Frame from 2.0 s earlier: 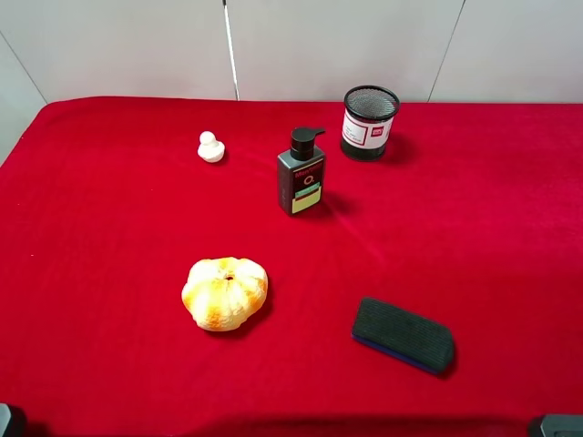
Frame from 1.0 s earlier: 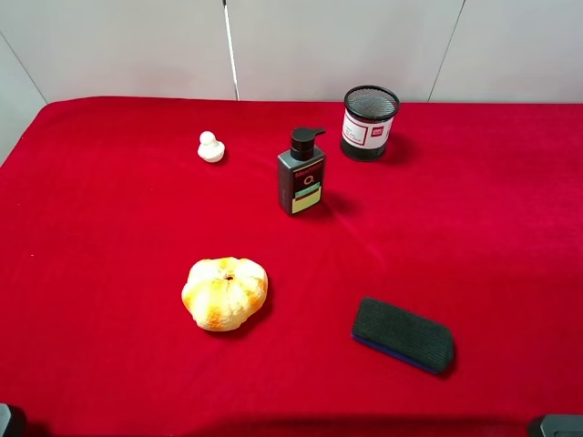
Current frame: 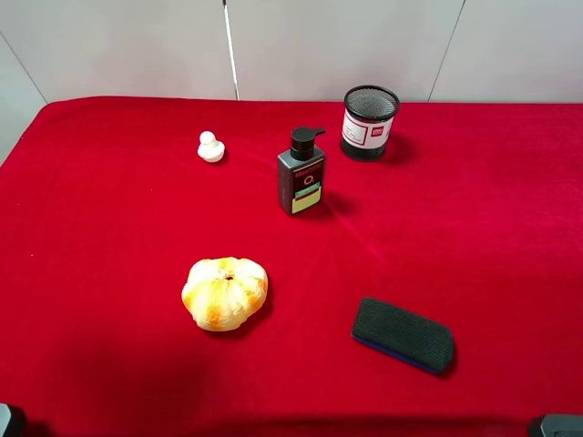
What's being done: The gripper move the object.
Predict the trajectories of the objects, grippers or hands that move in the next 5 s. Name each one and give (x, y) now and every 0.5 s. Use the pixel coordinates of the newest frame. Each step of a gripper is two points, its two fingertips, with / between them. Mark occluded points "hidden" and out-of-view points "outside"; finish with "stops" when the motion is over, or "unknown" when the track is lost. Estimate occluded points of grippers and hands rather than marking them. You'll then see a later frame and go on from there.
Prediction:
black robot gripper: outside outside (0, 91)/(35, 102) (36, 101)/(94, 114) (96, 104)/(156, 119) (146, 113)/(203, 130) (170, 130)/(222, 148) (180, 139)/(227, 156) (186, 145)/(226, 158) (193, 149)/(223, 160) (195, 147)/(217, 155)

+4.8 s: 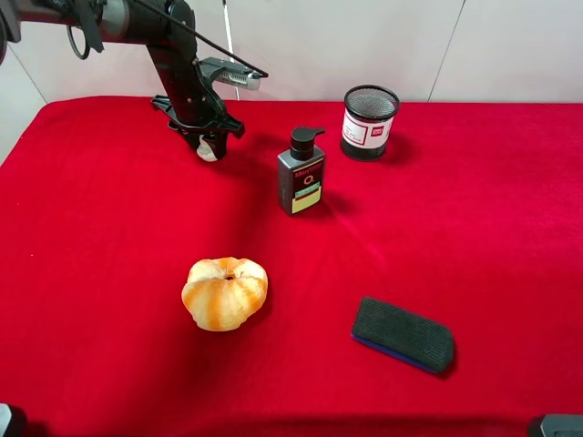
small white toy duck: (209, 147) (201, 133) (193, 118) (192, 97) (194, 69) (217, 47) (287, 58) (352, 78) (391, 147) (421, 210) (435, 255)
black robot gripper: (198, 151)/(220, 159) (189, 137)/(213, 146) (181, 123)/(206, 132) (178, 101)/(206, 111) (179, 75)/(211, 84) (201, 53)/(236, 63) (268, 62)/(304, 76) (332, 79)/(369, 97) (376, 145)/(407, 167) (410, 207)/(435, 230) (425, 253)/(448, 275)

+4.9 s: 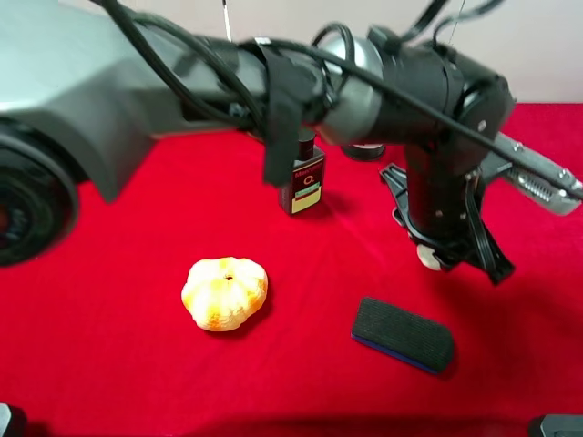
small white toy duck: (435, 250) (435, 282) (428, 295) (431, 292) (434, 289) stops
black robot gripper: (424, 248)/(448, 270) (425, 278)/(449, 302) (419, 291)/(441, 315) (417, 281)/(450, 315) (415, 270)/(459, 316) (416, 255)/(467, 306) (415, 226)/(470, 280) (411, 181)/(475, 245) (414, 127)/(489, 195) (396, 64)/(480, 132) (306, 25)/(398, 87)

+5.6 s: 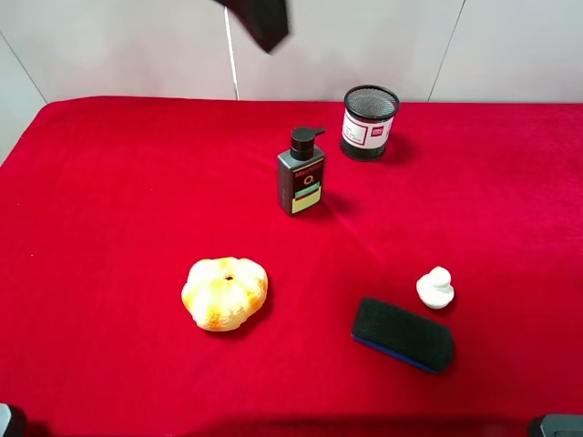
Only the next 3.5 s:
black robot gripper: (169, 0)/(269, 52) (63, 43)/(105, 84) (0, 68)/(7, 103) outside outside outside outside outside

